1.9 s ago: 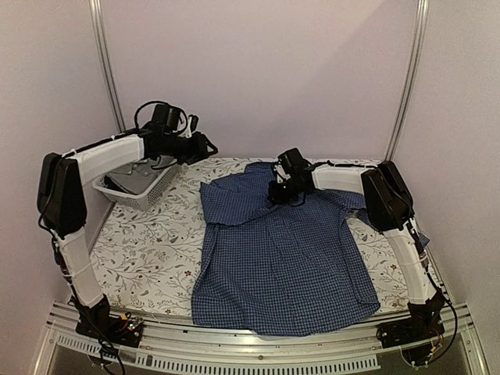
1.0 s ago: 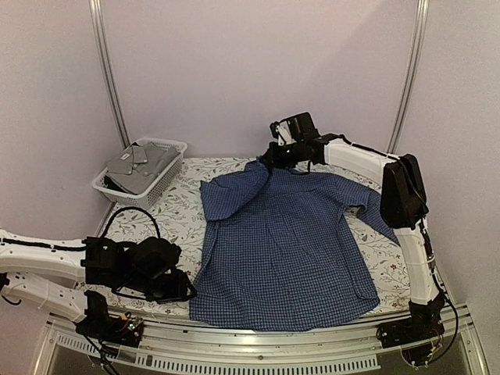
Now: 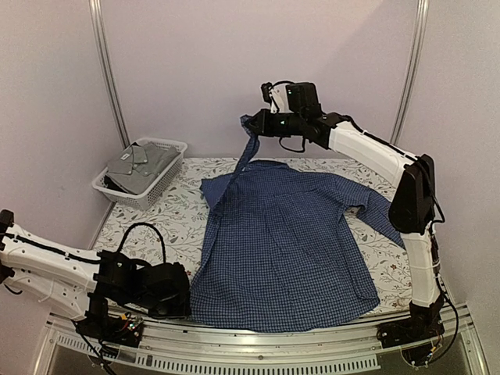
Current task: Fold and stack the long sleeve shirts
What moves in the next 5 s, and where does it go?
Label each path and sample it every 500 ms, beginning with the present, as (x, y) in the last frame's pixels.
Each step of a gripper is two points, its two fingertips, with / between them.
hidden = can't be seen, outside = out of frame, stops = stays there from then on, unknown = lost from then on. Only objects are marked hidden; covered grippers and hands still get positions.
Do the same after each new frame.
blue checked long sleeve shirt: (285, 248) (285, 248) (291, 247) (298, 247) (300, 246) stops
robot's left gripper: (190, 313)/(190, 313) (177, 300)/(177, 300) (214, 302)/(214, 302) (245, 311)/(245, 311) (262, 312)/(262, 312) (274, 315)/(274, 315) (274, 312)/(286, 316) (251, 221)/(262, 219) (250, 196)/(257, 193) (237, 189)/(243, 186) (231, 185)/(237, 182)
robot's right gripper: (246, 124)/(246, 124) (249, 105)/(249, 105) (277, 98)/(277, 98) (297, 109)/(297, 109) (301, 90)/(301, 90) (300, 103)/(300, 103) (295, 139)/(295, 139) (296, 168)/(297, 168) (292, 176)/(292, 175) (261, 203)/(261, 203) (250, 247)/(250, 247)

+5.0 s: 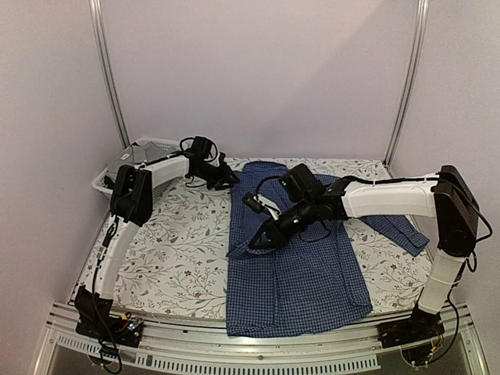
blue checked long sleeve shirt: (301, 250) (301, 250) (301, 250) (301, 250) (301, 250) (301, 250) (301, 250) (301, 250) (301, 250) (290, 243) (280, 235)
robot's left gripper: (231, 185)/(237, 182) (231, 185)/(238, 181) (223, 180)/(232, 175) (209, 198)/(219, 194) (209, 198)/(219, 193) (209, 197)/(218, 193) (211, 200)/(220, 196) (224, 214)/(234, 211) (231, 213)/(238, 211) (230, 203)/(230, 203) (213, 190)/(220, 188)
robot's right gripper: (250, 247)/(250, 247) (263, 280)/(270, 274) (249, 263)/(261, 253) (248, 284)/(259, 268) (247, 285)/(254, 272) (248, 277)/(248, 276) (243, 284)/(243, 284) (243, 282)/(256, 267) (267, 235)/(284, 228) (287, 215)/(304, 214) (285, 221)/(302, 221)

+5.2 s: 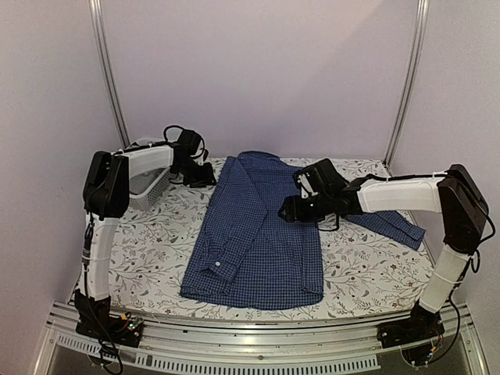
blue checked long sleeve shirt: (275, 232) (275, 232) (273, 235) (272, 237) (272, 237) (272, 237) (272, 237) (271, 237) (266, 237) (260, 238) (260, 239)
robot's left gripper: (207, 185)/(216, 184) (226, 212)/(235, 211) (218, 240)/(226, 238) (218, 239)/(227, 237) (220, 207)/(238, 205) (217, 202)/(237, 199) (215, 198)/(235, 196) (210, 196)/(229, 193) (212, 194)/(229, 187) (228, 201)/(243, 190) (244, 210)/(258, 197)
robot's right gripper: (280, 214)/(297, 214) (282, 222)/(298, 223) (281, 261)/(299, 261) (304, 232)/(322, 235) (358, 214)/(376, 223) (397, 217)/(413, 231) (402, 229)/(417, 244) (403, 224)/(403, 224) (369, 187)/(370, 188) (304, 185)/(304, 185) (270, 211)/(279, 208)

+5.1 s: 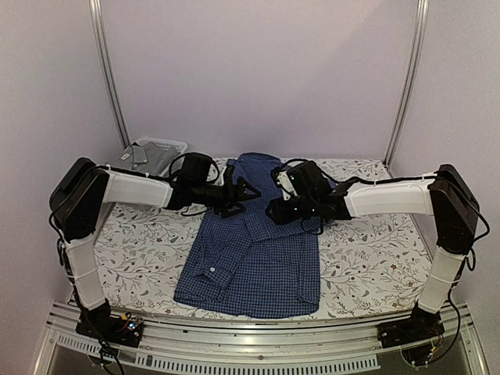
robot's left gripper: (246, 208)/(260, 195) (244, 215)/(262, 208) (242, 220)/(260, 215) (249, 221)/(262, 218) (260, 215)/(261, 214) (264, 175)/(265, 175) (231, 143)/(232, 142) (226, 144)/(228, 144) (227, 152)/(228, 151) stops
robot's right gripper: (267, 212)/(279, 208) (285, 202)/(296, 200) (296, 183)/(309, 182) (296, 183)/(314, 181) (299, 207)/(315, 205) (315, 232)/(331, 234) (318, 242)/(332, 243) (317, 238)/(317, 238) (323, 236)/(332, 237) (315, 273)/(327, 271) (317, 292)/(330, 288)

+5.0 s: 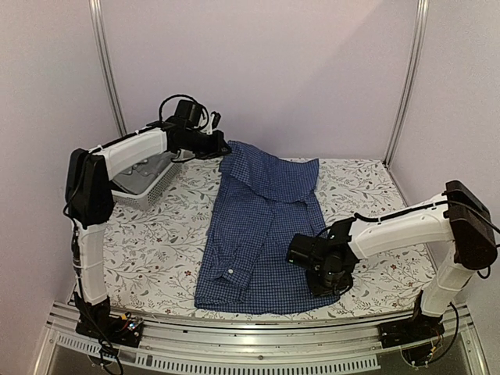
blue checked long sleeve shirt: (267, 234) (268, 234) (268, 233) (267, 231) (264, 227) (258, 228) (255, 227) (255, 227) stops
robot's left gripper: (229, 151)/(230, 151) (229, 152)/(230, 151) (229, 152)/(230, 152) (230, 147)/(231, 147) (226, 131)/(227, 131) (198, 127)/(200, 126) (192, 117)/(194, 117) (188, 116)/(190, 116) (188, 117)/(190, 116) (188, 108)/(189, 107) (191, 107)/(192, 106)
robot's right gripper: (317, 291)/(330, 288) (316, 292)/(328, 289) (325, 292)/(329, 291) (330, 287)/(330, 287) (309, 280)/(310, 280) (286, 283)/(286, 283) (281, 282)/(281, 282) (271, 281)/(271, 281) (263, 278)/(263, 278) (260, 280)/(260, 280) (258, 278)/(258, 278)

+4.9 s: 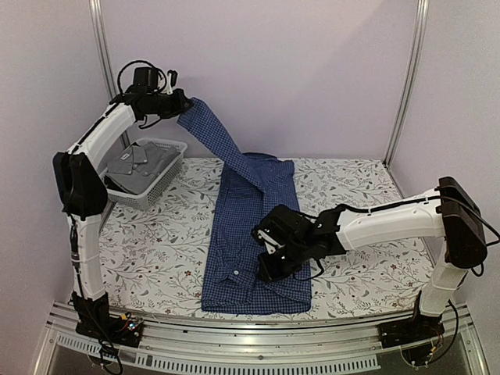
blue checked long sleeve shirt: (252, 224) (253, 226) (255, 231) (257, 237) stops
robot's left gripper: (191, 105)/(192, 105) (194, 112)/(195, 111) (205, 124)/(206, 124) (244, 155)/(245, 155) (266, 215)/(268, 215) (277, 233)/(279, 234) (284, 233)/(287, 234) (292, 242)/(294, 242) (295, 248)/(297, 248) (292, 259)/(295, 260) (269, 262)/(277, 265)
robot's right gripper: (259, 278)/(259, 278) (257, 284)/(257, 284) (255, 278)/(268, 274) (291, 214)/(303, 216) (301, 207)/(314, 210) (302, 211)/(314, 214) (304, 213)/(316, 216) (305, 214)/(318, 217) (305, 216)/(319, 219) (306, 219)/(319, 222) (306, 247)/(317, 248)

